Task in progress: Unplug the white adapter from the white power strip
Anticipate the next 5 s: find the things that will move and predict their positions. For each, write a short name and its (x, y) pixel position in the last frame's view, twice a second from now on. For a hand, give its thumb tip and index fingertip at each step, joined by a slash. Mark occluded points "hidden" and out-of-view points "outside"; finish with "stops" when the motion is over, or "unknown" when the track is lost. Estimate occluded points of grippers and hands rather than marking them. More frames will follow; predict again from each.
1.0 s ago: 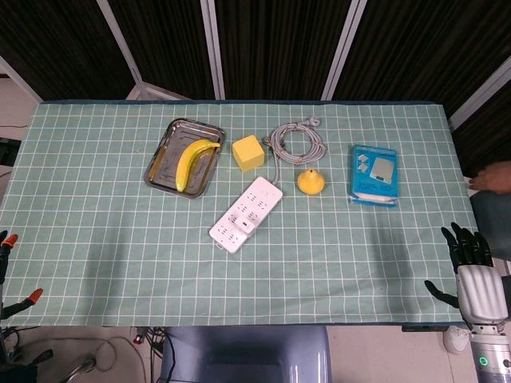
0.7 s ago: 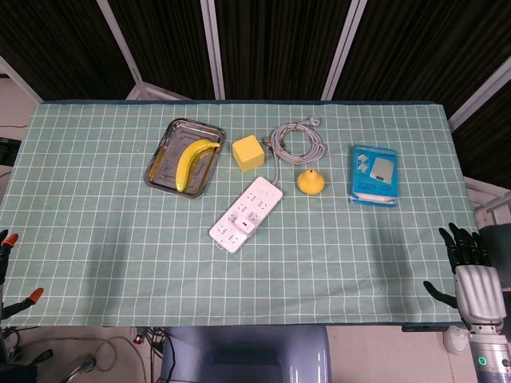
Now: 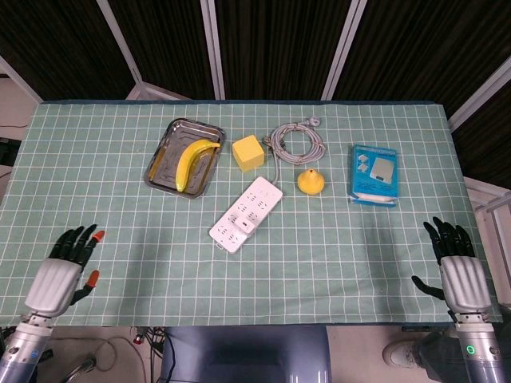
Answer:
left robot hand: (97, 271)/(103, 231) (180, 269)/(202, 239) (210, 266)/(232, 243) (213, 265)/(235, 243) (215, 264)/(236, 243) (213, 265)/(233, 243) (212, 265)/(232, 243) (210, 262)/(230, 241) (209, 260)/(228, 238) stops
right robot hand: (413, 277)/(424, 223) (386, 255)/(391, 199) (375, 243)/(377, 187) (360, 238)/(357, 182) (330, 230)/(313, 179) (295, 234)/(267, 195) (273, 244)/(245, 214) (260, 241)/(233, 212) (255, 238)/(229, 209) stops

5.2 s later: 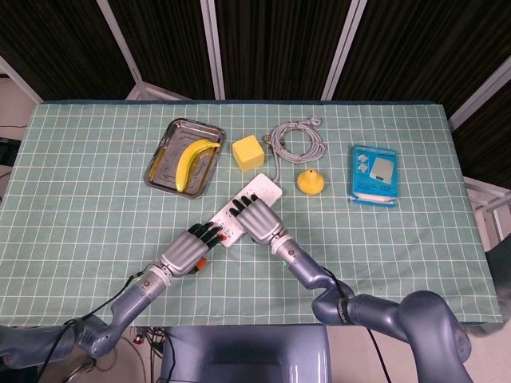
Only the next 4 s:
left robot hand: (205, 259)/(224, 237) (205, 259)/(224, 237) (205, 259)/(224, 237) (205, 259)/(224, 237) (206, 259)/(224, 237) (204, 249)/(221, 224) (182, 234)/(192, 200) (132, 238)/(129, 195) (83, 257)/(65, 205)
right robot hand: (253, 239)/(230, 210) (249, 235)/(229, 211) (248, 234)/(230, 210) (248, 233)/(229, 211) (247, 229)/(228, 206) (258, 222)/(240, 197) (293, 219)/(278, 189) (333, 230)/(322, 190) (354, 239)/(347, 192)

